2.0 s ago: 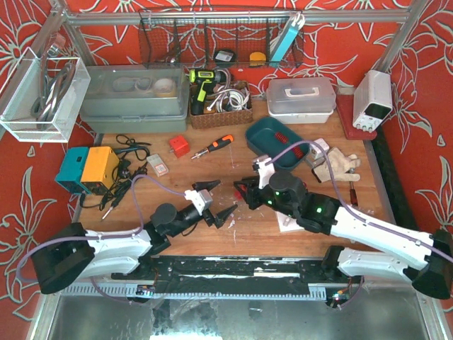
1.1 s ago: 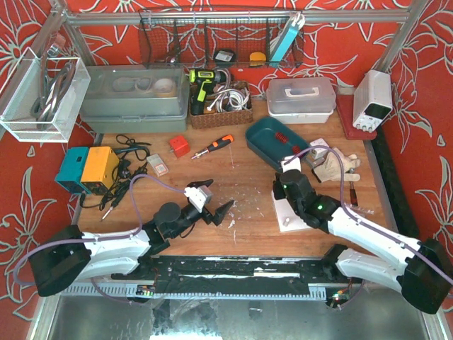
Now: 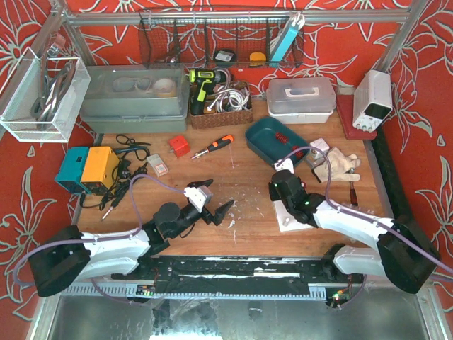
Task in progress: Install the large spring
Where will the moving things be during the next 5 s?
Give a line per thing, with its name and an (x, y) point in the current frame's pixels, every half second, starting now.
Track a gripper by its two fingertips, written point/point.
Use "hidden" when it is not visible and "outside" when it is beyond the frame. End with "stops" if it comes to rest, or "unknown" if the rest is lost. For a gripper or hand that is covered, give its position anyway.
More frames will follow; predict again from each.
red coil spring: (281, 137) (281, 137) (281, 137) hidden (281, 137) (281, 137) (280, 138) (280, 140) (274, 143) (258, 150) (243, 163)
robot's left gripper: (213, 181)/(233, 201) (213, 181)/(233, 201) (211, 181)/(232, 196) (215, 185)/(235, 200) (214, 183)/(234, 198) (214, 183)/(234, 198) (214, 183)/(234, 198) (214, 183)/(234, 198) (215, 184)/(233, 198) (214, 185)/(227, 192) (225, 177)/(237, 186)
robot's right gripper: (274, 178)/(282, 176) (275, 178)/(284, 177) (280, 148)/(291, 146) (276, 133)/(283, 130) (276, 137)/(282, 133) (276, 139)/(283, 134) (276, 139)/(282, 135) (276, 139)/(281, 135) (276, 135)/(283, 132) (259, 144)/(266, 144) (234, 163)/(240, 163)

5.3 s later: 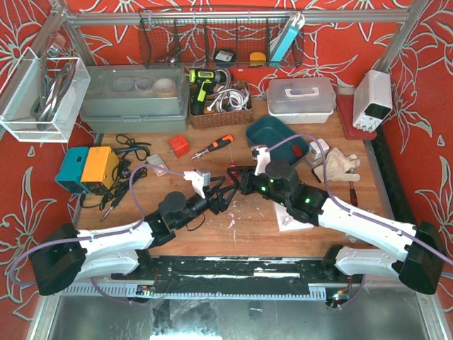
red coil spring: (234, 172) (230, 178) (226, 188) (224, 197) (226, 200) hidden hidden hidden hidden hidden hidden
robot's left gripper: (225, 178)/(237, 186) (230, 180)/(235, 185) (227, 187)/(231, 193) (227, 197)/(231, 204) (228, 197)/(231, 205) (216, 182)/(233, 206) (212, 183)/(231, 204) stops
robot's right gripper: (228, 170)/(234, 169) (221, 177)/(227, 176) (222, 186)/(230, 181) (221, 191)/(232, 183) (219, 197)/(223, 193) (252, 185)/(259, 181) (299, 193)/(308, 193) (308, 201)/(317, 202) (310, 205)/(318, 207) (309, 208)/(318, 210) (307, 208)/(317, 211)

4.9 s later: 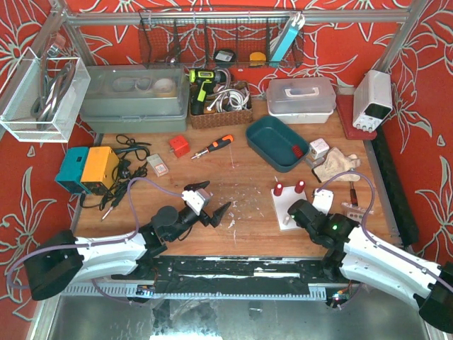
robot's left gripper: (210, 182)/(230, 202) (210, 182)/(230, 203) (213, 181)/(234, 198) (203, 180)/(223, 190) stops
robot's right gripper: (308, 208)/(316, 210) (305, 199)/(323, 204) (292, 172)/(318, 173) (280, 142)/(299, 137) (284, 142)/(293, 138) (290, 151)/(300, 146) (291, 155)/(302, 150) (288, 152)/(295, 149) (285, 150)/(292, 147) (282, 148)/(289, 145) (283, 148)/(290, 144)

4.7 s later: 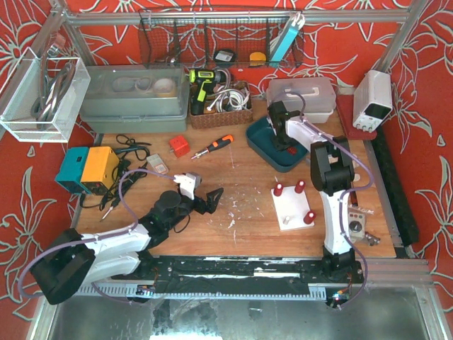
red coil spring: (290, 149) (291, 145) (288, 143) (272, 151) (250, 164) (243, 171) (244, 191) (245, 193) (245, 195) (245, 196) hidden
robot's left gripper: (201, 179)/(222, 189) (201, 179)/(222, 189) (204, 180)/(221, 188) (216, 179)/(228, 187) (238, 175)/(249, 188) (247, 174)/(250, 178) (248, 189)/(252, 196) (247, 193)/(251, 201) (246, 194)/(250, 201) (247, 194)/(250, 201) (227, 178)/(245, 198)
robot's right gripper: (283, 148)/(290, 145) (282, 147)/(289, 143) (281, 137)/(288, 133) (266, 144)/(274, 143) (244, 156)/(251, 155) (235, 167)/(242, 166) (242, 187)/(248, 183) (243, 195)/(251, 188) (240, 196)/(249, 189) (238, 195)/(244, 190) (266, 190)/(273, 186)

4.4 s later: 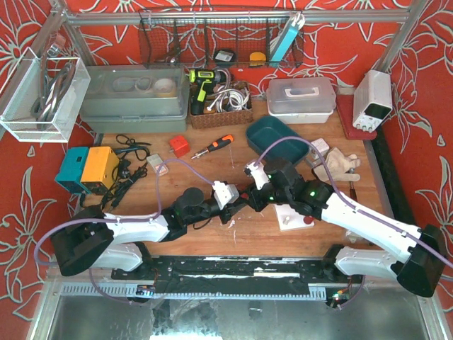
red coil spring: (245, 196) hidden hidden hidden hidden hidden (286, 220) stops
robot's left gripper: (247, 194)/(250, 201) (231, 180)/(248, 201) (211, 177)/(233, 191) (211, 179)/(234, 193) (211, 178)/(234, 193) (212, 179)/(234, 193) (203, 167)/(227, 181) (179, 142)/(207, 151) (147, 167)/(174, 168) (147, 165)/(173, 165) (146, 166)/(171, 165)
robot's right gripper: (238, 195)/(244, 191) (259, 189)/(266, 185) (286, 206)/(293, 203) (286, 212)/(294, 210) (284, 214)/(292, 212) (282, 214)/(292, 212) (279, 173)/(308, 170) (308, 134)/(339, 135) (319, 156)/(346, 155) (313, 161)/(340, 160) (316, 162)/(342, 164)

